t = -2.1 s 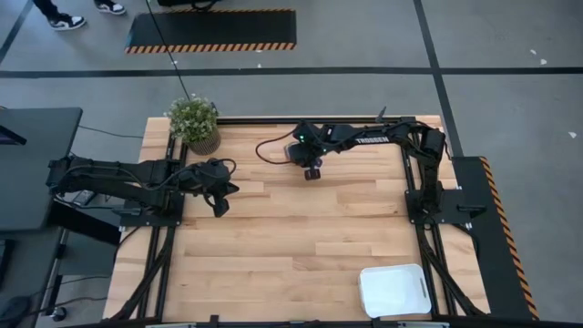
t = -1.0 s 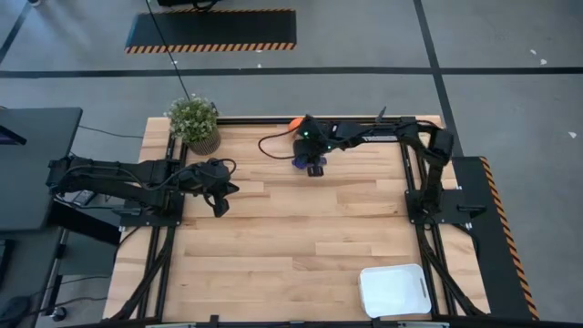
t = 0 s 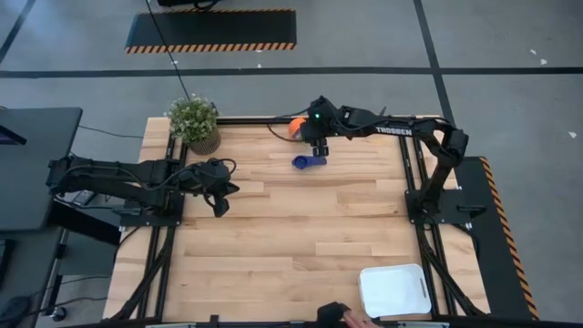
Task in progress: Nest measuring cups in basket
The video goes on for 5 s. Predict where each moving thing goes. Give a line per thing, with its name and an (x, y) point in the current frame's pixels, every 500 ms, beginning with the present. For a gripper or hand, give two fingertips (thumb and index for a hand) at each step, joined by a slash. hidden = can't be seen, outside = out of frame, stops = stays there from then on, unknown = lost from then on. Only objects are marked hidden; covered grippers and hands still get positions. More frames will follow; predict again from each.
human hand: (344, 324)/(344, 313) (347, 323)/(342, 304) (347, 320)/(338, 298) (347, 316)/(338, 293) (348, 313)/(338, 289) (347, 312)/(337, 288) (347, 311)/(337, 288) (341, 306)/(337, 288) (332, 303)/(335, 293) (330, 307)/(334, 299) (334, 313)/(336, 303)
robot's right gripper: (307, 137)/(307, 124) (305, 135)/(305, 123) (305, 135)/(304, 124) (303, 129)/(302, 117) (304, 126)/(304, 115) (302, 129)/(301, 117) (302, 130)/(302, 119) (302, 127)/(302, 119) (302, 126)/(302, 121) (298, 130)/(298, 126) (297, 133)/(297, 130)

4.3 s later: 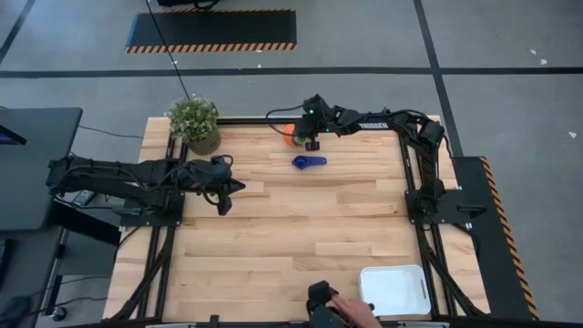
stack of nested colourful measuring cups: (298, 136) (300, 138) (302, 140) (306, 141) (315, 141) (324, 150) (333, 162) (346, 175) (365, 189) (385, 205) (390, 217)
human hand: (329, 305)/(332, 297) (333, 311)/(335, 302) (337, 316)/(338, 306) (342, 322)/(342, 311) (353, 326)/(355, 319) outside outside outside outside outside outside
robot's right gripper: (299, 128)/(299, 124) (297, 132)/(297, 129) (300, 134)/(300, 131) (307, 134)/(306, 131) (317, 132)/(318, 129) (326, 140)/(326, 137) (335, 151)/(335, 148) (347, 164)/(347, 161) (363, 179)/(363, 175) (385, 198)/(386, 195) (390, 209)/(391, 206)

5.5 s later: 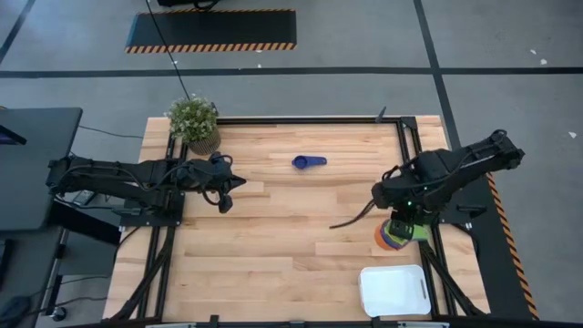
stack of nested colourful measuring cups: (397, 234) (399, 258) (400, 276) (396, 286) (396, 285) (392, 290) (392, 293) (394, 294) stops
robot's right gripper: (398, 227)/(399, 223) (401, 248)/(402, 244) (400, 268)/(401, 264) (397, 278)/(398, 274) (397, 277)/(398, 273) (393, 282)/(394, 279) (394, 287)/(396, 283) (397, 291)/(399, 284) (402, 289)/(404, 281) (356, 239)/(360, 232) (317, 188)/(321, 181)

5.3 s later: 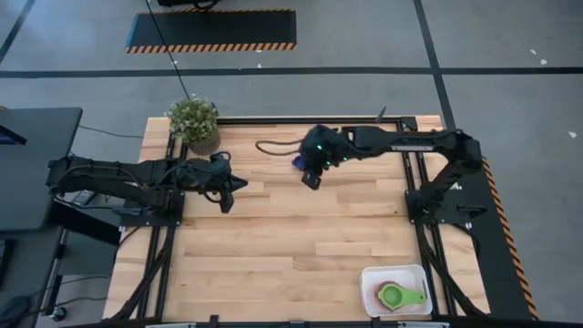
small blue measuring cup: (308, 161) (308, 161) (309, 161) (309, 161) (310, 160) (312, 161) (314, 162) (320, 161) hidden hidden hidden
robot's right gripper: (300, 170)/(303, 164) (300, 170)/(303, 164) (299, 170)/(301, 164) (299, 167)/(302, 161) (301, 172)/(303, 166) (300, 166)/(301, 164) (300, 167)/(300, 166) (307, 168)/(307, 167) (320, 175)/(320, 174) (348, 204)/(348, 202) (381, 245)/(380, 244)

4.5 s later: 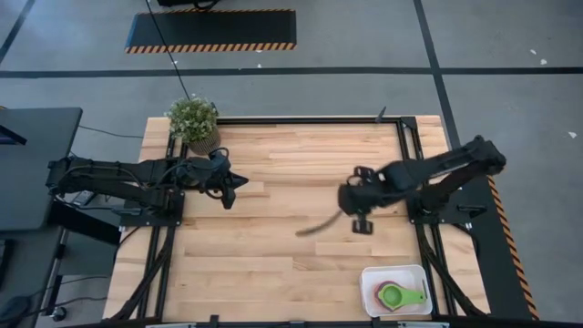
robot's right gripper: (348, 204)/(348, 202) (381, 245)/(380, 244) (393, 264)/(393, 262) (384, 290)/(384, 288) (393, 298)/(393, 297) (393, 301)/(393, 300) (391, 304)/(392, 301) (389, 312)/(390, 304) (396, 318)/(397, 312) (403, 314)/(403, 314) (406, 314)/(406, 314)

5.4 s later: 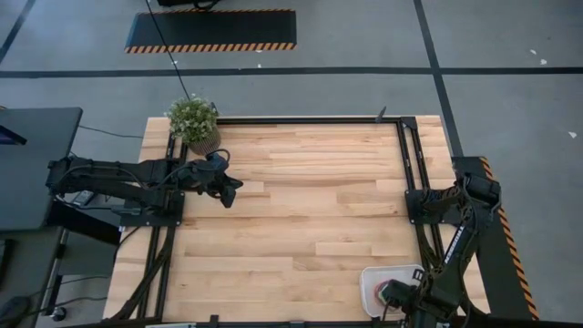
stack of nested colourful measuring cups: (395, 293) (394, 293) (392, 291) (387, 285) stops
robot's left gripper: (243, 184)/(243, 184) (243, 184)/(243, 184) (243, 185)/(243, 185) (243, 194)/(243, 195) (247, 201)/(247, 201) (230, 205)/(229, 206) (199, 197)/(198, 197) (179, 193)/(179, 194) (199, 196)/(199, 197) (215, 203)/(215, 204) (219, 205)/(219, 206)
robot's right gripper: (410, 310)/(410, 310) (404, 310)/(404, 310) (402, 305)/(402, 305) (394, 297)/(394, 297) (396, 295)/(396, 295) (388, 257)/(388, 257) (385, 214)/(385, 214) (394, 178)/(394, 178) (392, 179)/(392, 179) (388, 178)/(388, 178) (383, 188)/(383, 188)

